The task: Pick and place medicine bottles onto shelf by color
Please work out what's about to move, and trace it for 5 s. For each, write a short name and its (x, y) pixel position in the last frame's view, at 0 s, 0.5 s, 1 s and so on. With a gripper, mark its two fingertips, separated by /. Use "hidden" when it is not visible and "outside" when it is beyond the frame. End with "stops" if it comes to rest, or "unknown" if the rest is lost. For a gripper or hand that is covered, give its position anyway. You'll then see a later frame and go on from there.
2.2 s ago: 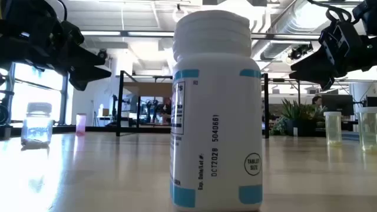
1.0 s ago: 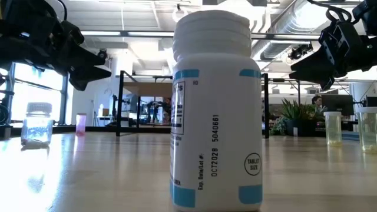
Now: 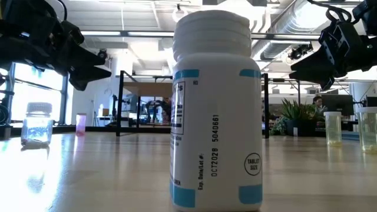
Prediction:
robot's right gripper: (290, 71)/(288, 78) (290, 71)/(288, 78) (289, 71)/(288, 78) (286, 63)/(287, 74) (285, 38)/(284, 51) (295, 27)/(294, 45) (309, 49)/(314, 62) (322, 86)/(335, 94) (325, 103)/(339, 108) (323, 111)/(338, 115) (327, 120)/(341, 122)

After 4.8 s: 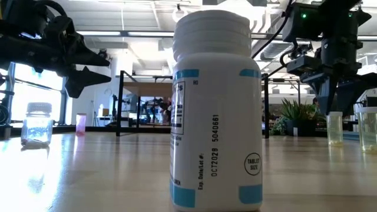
small yellow pill bottle: (335, 129) (338, 128) (325, 115) (256, 45) hidden (247, 48) hidden hidden hidden hidden hidden
robot's left gripper: (112, 79)/(110, 65) (112, 79)/(110, 66) (112, 79)/(110, 66) (112, 79)/(110, 66) (112, 79)/(111, 66) (112, 80)/(111, 66) (112, 80)/(111, 66) (112, 80)/(111, 66) (112, 80)/(111, 66) (112, 80)/(111, 66) (116, 60)/(115, 44)
robot's right gripper: (325, 117)/(340, 120) (330, 121)/(341, 122) (314, 103)/(324, 106) (253, 34)/(259, 40) (242, 22)/(247, 26) (246, 46)/(251, 49) (247, 64)/(251, 66) (247, 68)/(250, 70) (247, 69)/(251, 71) (248, 70)/(253, 72) (242, 58)/(248, 61)

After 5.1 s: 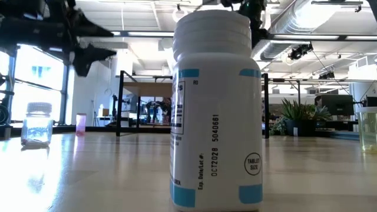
clear bottle with white cap: (37, 125) (37, 125) (37, 125) (37, 125) (37, 125) (37, 125) (37, 125) (37, 125) (43, 120) (83, 93) (153, 48)
robot's left gripper: (118, 50)/(115, 34) (118, 11)/outside (118, 11)/outside (100, 23)/(82, 0) (72, 40)/(45, 23) (63, 74)/(27, 68) (60, 99)/(23, 98) (59, 118)/(23, 119) (51, 119)/(32, 119) (102, 84)/(93, 83) (155, 43)/(155, 42)
robot's right gripper: (238, 52)/(244, 55) (238, 30)/(244, 33) (239, 20)/(245, 24) stops

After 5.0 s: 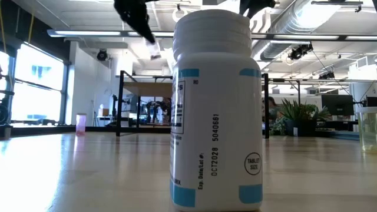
clear bottle with white cap: (153, 48) (153, 58) (147, 75) stops
robot's left gripper: (155, 43)/(155, 42) (155, 54)/(155, 55) (150, 71)/(150, 71) (150, 77)/(150, 76) (150, 78)/(150, 77) (148, 68)/(148, 68) (143, 42)/(144, 38) (134, 35)/(133, 27) (129, 46)/(129, 39) stops
robot's right gripper: (239, 20)/(245, 23) (238, 19)/(245, 23) (235, 14)/(242, 20) outside/(238, 7) outside (214, 3)/(224, 11) (206, 22)/(217, 28) (228, 59)/(240, 61) (204, 83)/(219, 87) (198, 116)/(219, 121) (195, 129)/(215, 135)

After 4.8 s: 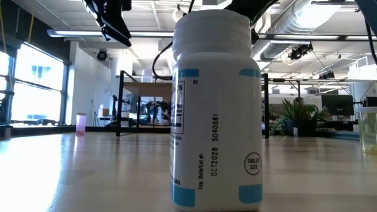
green pill bottle: hidden hidden hidden hidden (161, 61) (160, 44) (158, 55) (155, 65) (153, 74) stops
robot's left gripper: (131, 45)/(131, 38) (131, 46)/(130, 38) (131, 46)/(130, 39) (131, 46)/(131, 39) (131, 45)/(131, 39) (131, 45)/(131, 39) (131, 46)/(130, 39) (131, 46)/(131, 39) (131, 46)/(131, 39) (131, 46)/(130, 40) (111, 57)/(114, 54)
robot's right gripper: (193, 125)/(212, 131) (196, 136)/(214, 141) (204, 139)/(212, 141) (181, 101)/(188, 106) (156, 58)/(161, 63) (154, 27)/(158, 30) (144, 44)/(147, 46) (146, 66)/(150, 67) (148, 70)/(152, 71) (147, 65)/(155, 68) (151, 41)/(159, 45)

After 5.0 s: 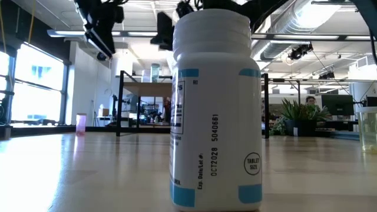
pink pill bottle: (81, 124) (81, 124) (81, 124) (81, 124) (81, 124) (81, 124) (80, 124) (82, 114) (99, 73) (129, 33) (148, 31)
robot's left gripper: (111, 57)/(114, 54) (86, 73)/(91, 70) (80, 97)/(89, 97) (73, 106)/(86, 108) (75, 108)/(90, 109) (74, 118)/(89, 121) (78, 118)/(85, 120) (80, 114)/(86, 115) (97, 68)/(103, 68) (129, 25)/(133, 24) (152, 34)/(156, 32)
robot's right gripper: (151, 41)/(159, 45) (172, 20)/(179, 25) (187, 6)/(193, 11) (187, 13)/(194, 17) (188, 14)/(194, 18) (188, 14)/(193, 17) (188, 14)/(193, 18) (189, 15)/(195, 19) (190, 17)/(197, 22) (196, 18)/(204, 21) (199, 21)/(207, 24)

